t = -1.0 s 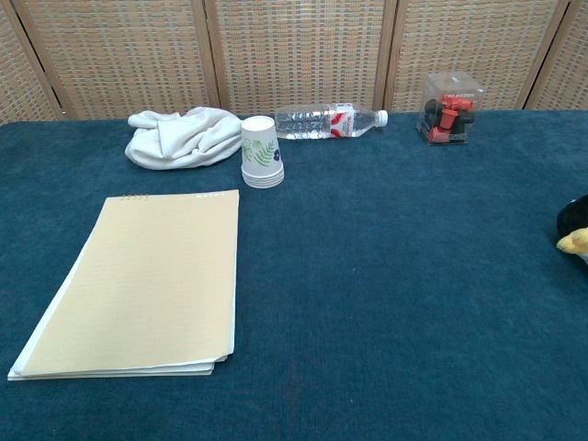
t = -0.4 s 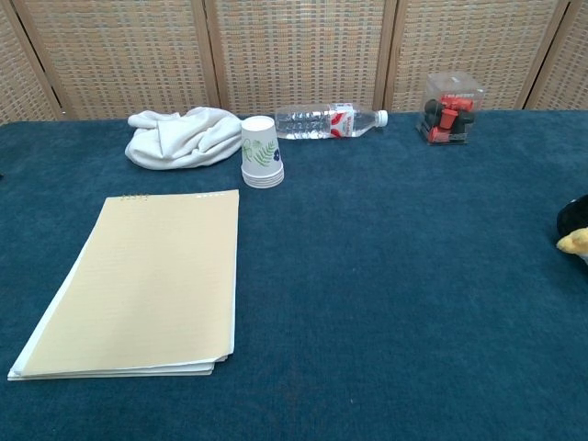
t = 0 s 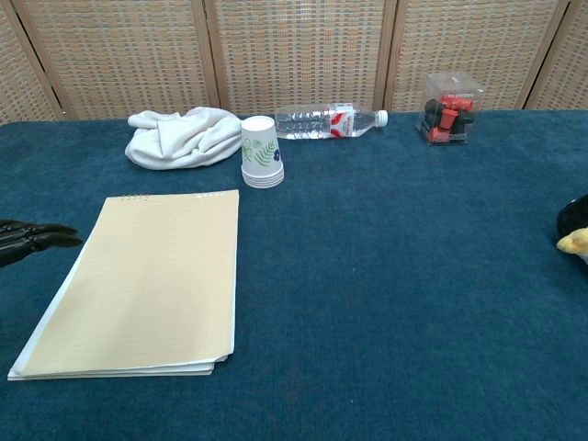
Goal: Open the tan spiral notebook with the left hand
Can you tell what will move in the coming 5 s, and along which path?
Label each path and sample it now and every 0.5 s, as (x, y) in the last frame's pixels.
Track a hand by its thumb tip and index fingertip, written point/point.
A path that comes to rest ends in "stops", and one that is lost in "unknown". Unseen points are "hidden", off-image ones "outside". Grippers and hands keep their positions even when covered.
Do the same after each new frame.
tan spiral notebook: (147, 286) (147, 286) (147, 286) (147, 284) (148, 283) (148, 280) (149, 278) (151, 274) (157, 266) stops
left robot hand: (0, 335)/(83, 242) (27, 374)/(106, 273) (40, 379)/(115, 279) (41, 376)/(114, 279) (40, 373)/(113, 277) (43, 367)/(113, 274) (44, 360)/(111, 273) (48, 347)/(111, 266) (54, 314)/(113, 253) (55, 308)/(114, 248) (66, 289)/(128, 227)

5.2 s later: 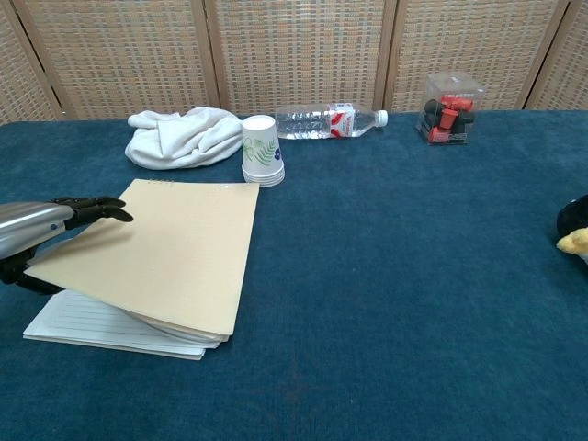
tan spiral notebook: (155, 263) (153, 264) (150, 269) (131, 308) (82, 371) (51, 385) (58, 302) (76, 287) (89, 278) (96, 294) (99, 308)
left robot hand: (70, 282)/(133, 219) (73, 274)/(101, 263) (84, 256)/(100, 264) (50, 261)/(70, 266) outside outside outside outside outside outside outside

